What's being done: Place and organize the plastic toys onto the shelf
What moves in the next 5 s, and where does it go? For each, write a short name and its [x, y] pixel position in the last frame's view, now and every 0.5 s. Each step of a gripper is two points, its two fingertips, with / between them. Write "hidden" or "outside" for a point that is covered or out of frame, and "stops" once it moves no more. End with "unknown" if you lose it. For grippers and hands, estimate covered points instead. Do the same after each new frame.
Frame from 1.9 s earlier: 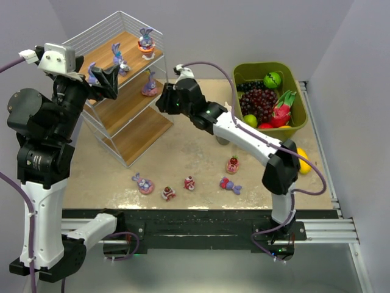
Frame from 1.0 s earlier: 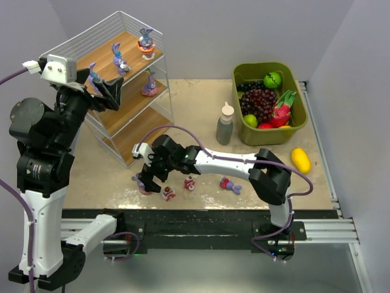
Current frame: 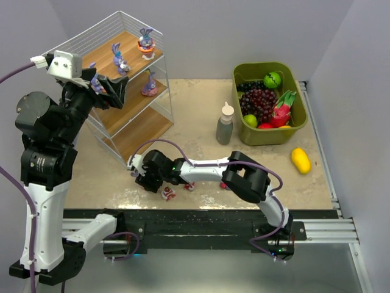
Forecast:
purple bunny on pink donut: [141, 179] [73, 162] [73, 162] hidden hidden hidden hidden hidden [73, 161] stops
robot's left gripper: [96, 69]/[126, 76] [96, 69]/[126, 76] [68, 89]/[99, 83] [49, 152]/[69, 130] [69, 176]/[83, 154] [74, 180]/[89, 162] [64, 183]/[78, 164] [61, 176]/[73, 158] [63, 172]/[72, 159] [67, 168]/[71, 161] [68, 167]/[72, 160]
robot's right gripper: [147, 188]/[150, 178] [148, 183]/[150, 177] [145, 177]/[153, 165] [164, 152]/[177, 144] [183, 156]/[196, 149] [186, 156]/[200, 149] [188, 154]/[202, 148] [186, 150]/[200, 143] [186, 149]/[200, 141] [185, 147]/[199, 140] [187, 144]/[201, 137]

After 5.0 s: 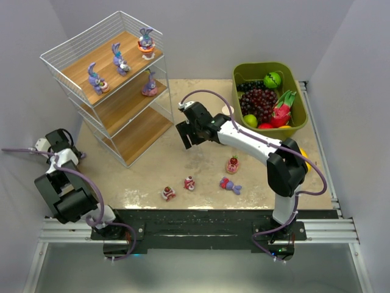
purple bunny on pink donut: [74, 159] [77, 157] [88, 154] [108, 145] [127, 135] [133, 118] [131, 97] [140, 80] [167, 67] [194, 55] [203, 50]
robot's left gripper: [70, 168]/[73, 162] [69, 168]/[73, 161] [87, 169]/[92, 162] [105, 166]/[111, 161] [125, 144]/[131, 143] [121, 125]/[128, 126] [119, 109]/[126, 113] [118, 62]/[124, 69] [172, 48]/[179, 53] [184, 53]/[193, 57] [186, 52]/[197, 54]
robot's right gripper: [187, 144]/[201, 137] [186, 146]/[200, 139] [185, 141]/[200, 135] [185, 143]/[200, 137] [181, 141]/[197, 135] [175, 128]/[194, 123] [174, 119]/[194, 116] [190, 93]/[209, 97] [193, 93]/[211, 99] [210, 83]/[218, 99] [221, 49]/[220, 71]

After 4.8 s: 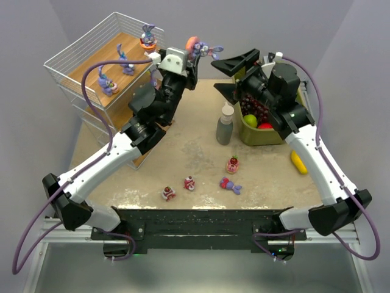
purple bunny on pink donut: [201, 48] [206, 52] [208, 55] [207, 55] [204, 57] [202, 59] [196, 71] [170, 102] [153, 116] [143, 110] [136, 104]
robot's left gripper: [187, 50]/[197, 54] [190, 54]/[201, 56] [196, 58]/[207, 60] [196, 59]/[207, 60] [195, 61]/[206, 62] [187, 67]/[213, 73] [132, 64]/[166, 75] [104, 50]/[142, 57] [108, 55]/[145, 60] [97, 57]/[134, 60] [95, 60]/[133, 62]
robot's right gripper: [213, 63]/[215, 83] [223, 41]/[222, 65] [213, 40]/[213, 59] [210, 43]/[209, 57] [206, 48]/[205, 56] [204, 48]/[204, 57] [197, 57]/[202, 62] [161, 102]/[168, 99] [145, 113]/[151, 108] [137, 104]/[144, 98] [131, 99]/[138, 93]

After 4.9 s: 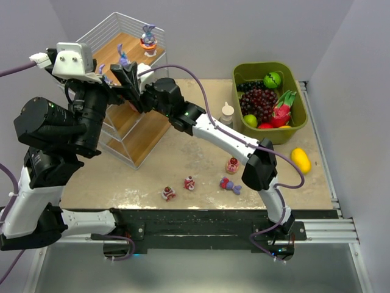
robot's left gripper: [96, 59]/[134, 61] [90, 61]/[129, 62] [89, 63]/[127, 64] [86, 64]/[124, 64] [85, 64]/[123, 64] [82, 65]/[120, 64] stops
robot's right gripper: [131, 98]/[137, 92] [132, 99]/[139, 93] [130, 100]/[139, 92] [129, 101]/[138, 93] [131, 105]/[141, 96] [132, 103]/[143, 94] [139, 106]/[142, 104] [140, 108]/[143, 105] [139, 107]/[142, 104] [142, 104]/[146, 101] [152, 107]/[166, 99]

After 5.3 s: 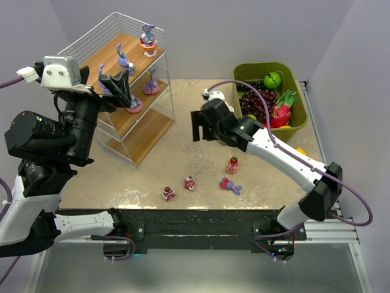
purple bunny with red base: [230, 186] [230, 186] [230, 186] [230, 186] [231, 186] [230, 179] [232, 157] [239, 137] [231, 134] [223, 132] [222, 132]
robot's left gripper: [91, 66]/[128, 68] [190, 99]/[214, 115] [215, 162]/[225, 174] [219, 177]/[228, 186] [223, 180]/[226, 183] [222, 179]/[225, 181] [219, 152]/[222, 154] [234, 130]/[235, 131] [228, 120]/[226, 123] [220, 122]/[216, 126] [218, 126]/[214, 128]
robot's right gripper: [194, 133]/[214, 130] [240, 160]/[260, 168] [256, 150]/[275, 163] [258, 152]/[277, 165] [258, 153]/[277, 166] [255, 151]/[274, 162] [238, 122]/[256, 124] [247, 103]/[264, 74] [245, 125]/[256, 82] [239, 132]/[246, 94] [225, 139]/[225, 101]

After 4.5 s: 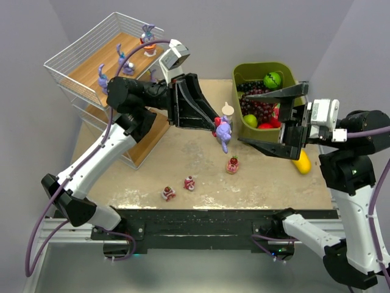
purple bunny with red base: [222, 132] [222, 133] [221, 132] [220, 129] [219, 125] [218, 123] [219, 128] [222, 127] [226, 126] stops
robot's right gripper: [238, 133]/[245, 95] [224, 140]/[223, 101] [220, 139]/[218, 106] [215, 137]/[212, 108] [214, 128]/[212, 109] [213, 127]/[212, 110] [213, 135]/[212, 99] [216, 142]/[213, 107] [220, 147]/[219, 108] [213, 139]/[212, 107] [213, 136]/[213, 108]

